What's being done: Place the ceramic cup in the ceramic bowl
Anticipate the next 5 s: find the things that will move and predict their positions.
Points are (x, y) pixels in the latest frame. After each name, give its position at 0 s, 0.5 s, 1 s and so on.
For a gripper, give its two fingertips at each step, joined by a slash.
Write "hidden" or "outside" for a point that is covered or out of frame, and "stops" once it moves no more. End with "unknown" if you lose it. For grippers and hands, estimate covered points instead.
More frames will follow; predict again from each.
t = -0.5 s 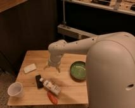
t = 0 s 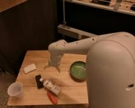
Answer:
robot's right gripper: (45, 68)/(59, 71) (45, 68)/(59, 71) (45, 68)/(59, 71) (42, 69)/(56, 70) (41, 69)/(55, 70) (39, 70)/(54, 70) (38, 70)/(53, 70) (36, 71)/(52, 70) (35, 72)/(50, 71) (32, 73)/(48, 71) (29, 74)/(45, 71)

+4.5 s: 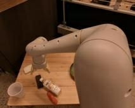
robot's right gripper: (32, 73)/(48, 71) (29, 74)/(45, 71) (26, 75)/(43, 72) (24, 76)/(41, 72) (20, 76)/(37, 73) (17, 77)/(34, 73) (14, 78)/(32, 74) (14, 79)/(32, 74) (13, 80)/(31, 75) (12, 81)/(30, 76) (12, 82)/(29, 77)

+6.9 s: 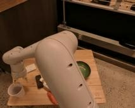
translucent white cup: (16, 90) (16, 90) (16, 90) (16, 90) (16, 89) (17, 89) (17, 89) (18, 87) (19, 85) (21, 82) (22, 80)
robot's right gripper: (13, 85)/(28, 81) (9, 89)/(28, 83) (8, 92)/(27, 85) (10, 91)/(29, 84) (12, 91)/(30, 84) (14, 90)/(32, 84) (18, 90)/(29, 86) (23, 88)/(25, 88) (22, 85)/(23, 84) (23, 81)/(24, 81) (26, 74)/(28, 73)

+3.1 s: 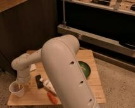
translucent white cup: (17, 89) (18, 87) (20, 84) (21, 82) (22, 80) (24, 77) (25, 75) (26, 73) (27, 71) (32, 68) (39, 66)
robot's right gripper: (20, 90)/(29, 87) (24, 88)/(25, 88) (22, 84)/(23, 84) (24, 79)/(25, 79) (27, 73)/(28, 73) (27, 74)/(28, 73) (22, 72)/(23, 72) (17, 74)/(18, 73) (29, 70)/(30, 69) (39, 67)/(40, 66) (49, 64)/(50, 64)

